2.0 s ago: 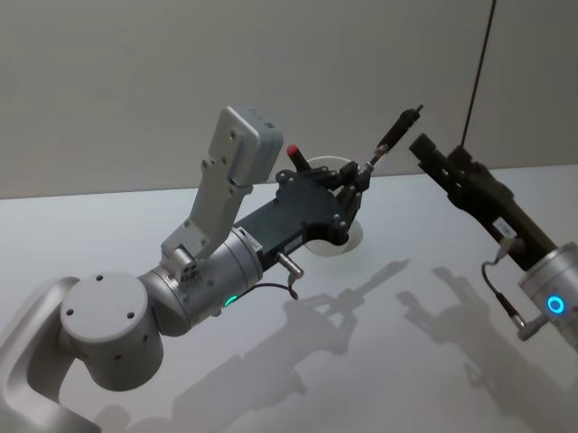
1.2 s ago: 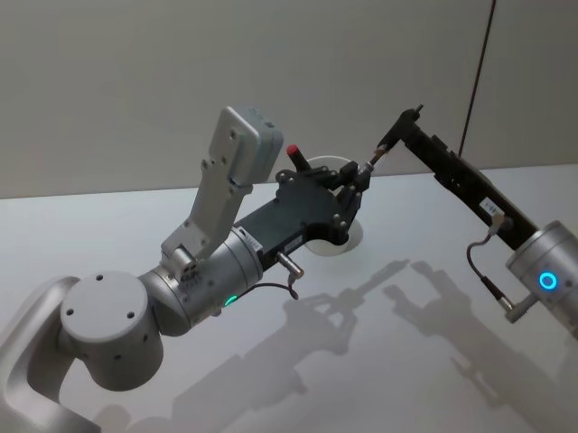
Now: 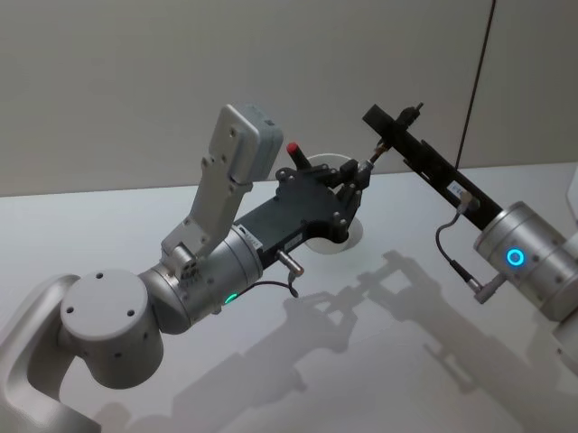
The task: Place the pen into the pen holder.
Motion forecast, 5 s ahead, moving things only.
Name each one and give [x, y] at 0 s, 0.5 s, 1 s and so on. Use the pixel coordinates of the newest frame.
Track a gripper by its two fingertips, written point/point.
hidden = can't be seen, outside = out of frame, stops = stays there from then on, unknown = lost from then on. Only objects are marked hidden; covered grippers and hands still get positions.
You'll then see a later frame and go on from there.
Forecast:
black pen: [378, 153] [378, 153] [378, 154] [378, 155] [378, 155] [378, 154] [378, 154] [378, 153] [377, 152] [385, 149] [403, 135]
robot's left gripper: [355, 170]/[363, 176] [355, 170]/[363, 176] [355, 170]/[363, 176] [355, 170]/[363, 176] [355, 170]/[363, 176] [355, 170]/[363, 176] [355, 170]/[363, 176] [352, 166]/[369, 179] [341, 156]/[384, 188] [335, 152]/[389, 194] [335, 152]/[389, 194]
robot's right gripper: [372, 112]/[399, 134] [363, 113]/[389, 136] [364, 113]/[390, 136] [369, 113]/[394, 137] [371, 114]/[392, 135] [377, 120]/[387, 130] [383, 125]/[386, 129] [383, 125]/[386, 129] [383, 125]/[386, 129] [389, 121]/[393, 124] [410, 104]/[416, 105]

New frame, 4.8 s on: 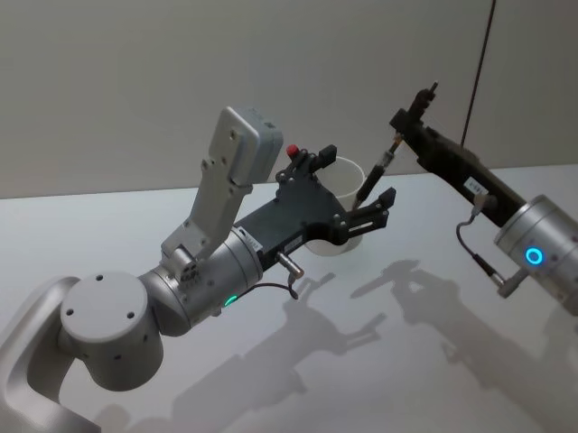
black pen: [395, 144] [416, 122] [393, 114] [365, 116] [342, 136] [327, 170] [318, 184] stops
robot's left gripper: [335, 152]/[389, 194] [335, 152]/[389, 194] [335, 152]/[389, 194] [335, 152]/[389, 194] [335, 152]/[389, 194] [335, 152]/[389, 194] [335, 152]/[389, 194] [335, 152]/[389, 194] [334, 152]/[389, 194] [298, 151]/[354, 188] [252, 152]/[309, 183]
robot's right gripper: [402, 112]/[407, 113] [416, 92]/[423, 92] [394, 83]/[401, 81] [356, 94]/[362, 90] [333, 111]/[339, 107] [317, 122]/[332, 112] [305, 130]/[338, 108] [327, 117]/[369, 92] [357, 110]/[403, 89] [373, 131]/[420, 110] [398, 160]/[450, 140]

